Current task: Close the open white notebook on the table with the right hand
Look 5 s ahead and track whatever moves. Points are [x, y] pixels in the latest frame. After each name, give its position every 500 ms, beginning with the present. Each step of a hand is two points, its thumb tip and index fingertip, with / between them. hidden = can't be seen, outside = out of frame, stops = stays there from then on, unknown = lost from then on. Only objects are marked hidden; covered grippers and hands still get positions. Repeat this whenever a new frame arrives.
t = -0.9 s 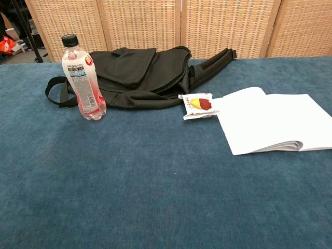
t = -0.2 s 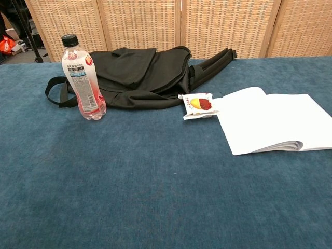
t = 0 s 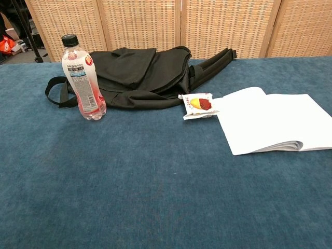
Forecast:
white notebook with yellow stripe: [279, 121] [279, 121] [279, 121] [279, 121] [279, 121] [279, 121] [279, 121] [279, 121] [279, 121] [282, 111] [290, 104]
five-fingered robot hand: outside [331, 145]/[323, 80] [314, 147]/[300, 84] [296, 155]/[283, 94] [283, 151]/[270, 94] [277, 150]/[266, 96] [277, 151]/[266, 99] [274, 152]/[265, 102] [273, 153]/[266, 102] [281, 135]/[278, 90] [294, 120]/[297, 77]

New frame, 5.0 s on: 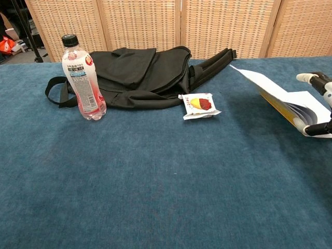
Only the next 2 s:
white notebook with yellow stripe: [290, 104] [296, 99] [306, 101] [307, 109] [307, 114]
five-fingered robot hand: [294, 120]/[297, 77] [300, 113]/[311, 72] [319, 89]/[331, 65] outside outside

